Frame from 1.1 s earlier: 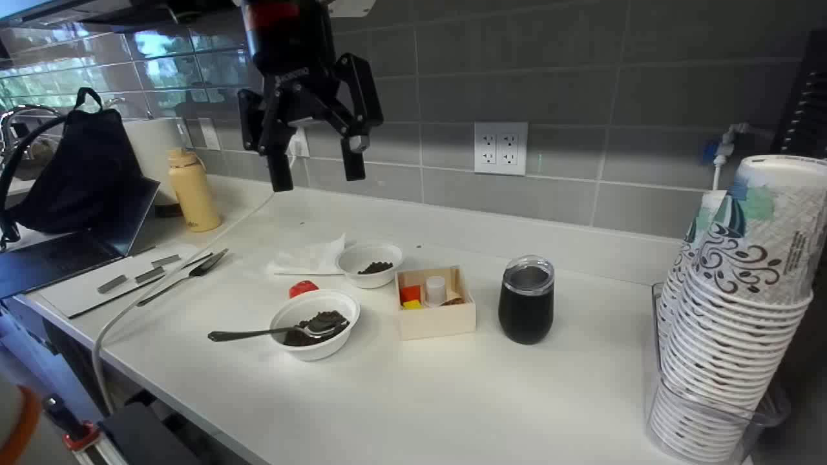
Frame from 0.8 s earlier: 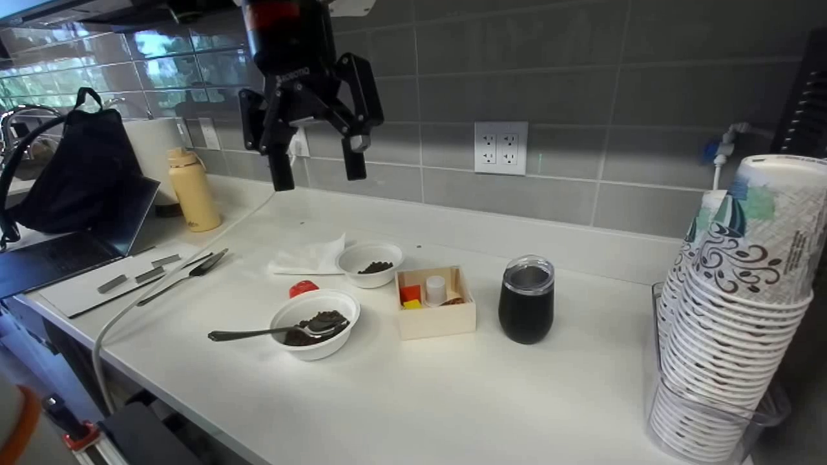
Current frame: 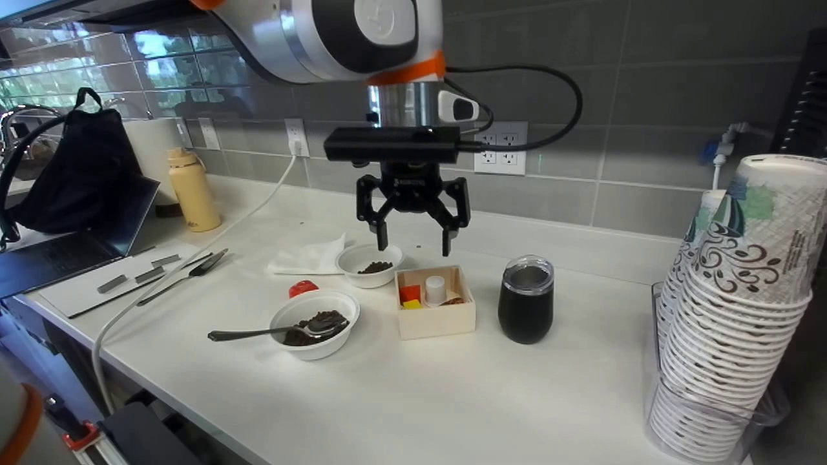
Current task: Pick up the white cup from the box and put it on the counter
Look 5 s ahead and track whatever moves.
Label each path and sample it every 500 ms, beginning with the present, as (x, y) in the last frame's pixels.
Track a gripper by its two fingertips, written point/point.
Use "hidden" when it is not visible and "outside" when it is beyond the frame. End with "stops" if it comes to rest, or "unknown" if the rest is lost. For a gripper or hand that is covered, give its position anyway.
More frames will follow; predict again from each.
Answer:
gripper: (445, 253)/(386, 249) (452, 271)/(402, 270) (463, 277)/(417, 278) (465, 280)/(420, 281) (464, 277)/(422, 278) (459, 272)/(416, 272) (448, 287)/(415, 286) (455, 288)/(422, 287) (457, 284)/(423, 284) (459, 281)/(423, 281) (451, 283)/(432, 283)

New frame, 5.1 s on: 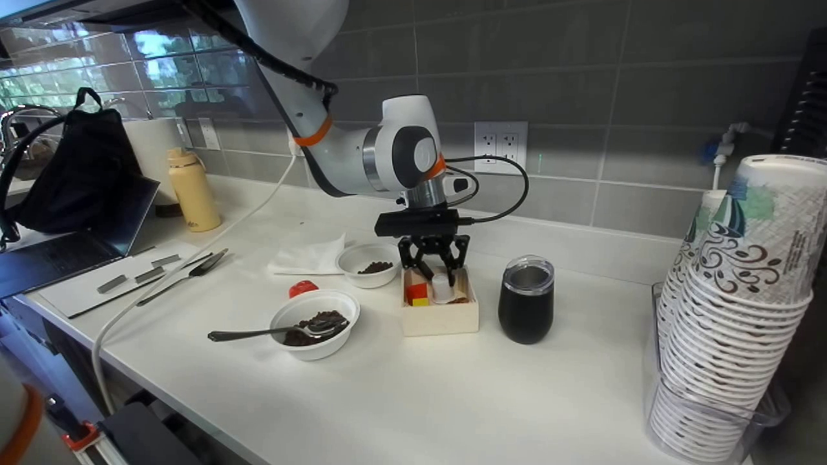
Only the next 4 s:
small white cup: (442, 288) (443, 285) (434, 283) (427, 279) (424, 279) (426, 309) (429, 325) (431, 340) (433, 353)
gripper: (451, 283)/(432, 283) (450, 275)/(431, 275) (443, 273)/(423, 273) (434, 270)/(413, 270) (432, 268)/(410, 267) (435, 301)/(412, 294) (436, 334)/(414, 325) (451, 345)/(416, 333) (456, 330)/(409, 316)

